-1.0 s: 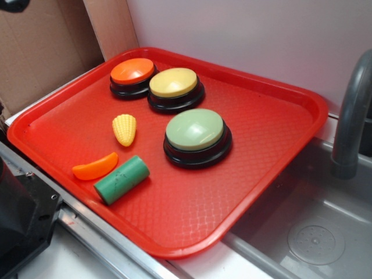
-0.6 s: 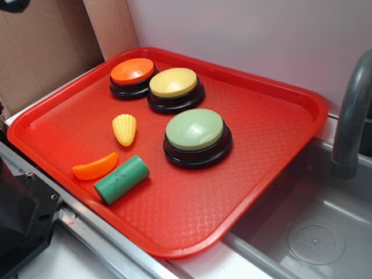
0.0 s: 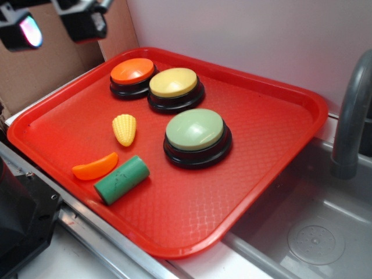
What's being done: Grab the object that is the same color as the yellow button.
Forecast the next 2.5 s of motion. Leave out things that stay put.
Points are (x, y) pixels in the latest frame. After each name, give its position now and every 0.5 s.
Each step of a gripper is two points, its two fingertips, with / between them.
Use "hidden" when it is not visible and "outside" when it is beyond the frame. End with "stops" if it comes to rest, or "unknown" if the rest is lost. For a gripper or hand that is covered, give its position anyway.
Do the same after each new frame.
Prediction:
yellow toy corn: (124, 129) (124, 129) (124, 129) (124, 128) (123, 120) (113, 79)
robot's right gripper: (40, 51)/(91, 43) (91, 91)/(138, 77) (108, 127)/(151, 115) (113, 140)/(153, 128) (114, 129)/(146, 123) (99, 74)/(131, 76)

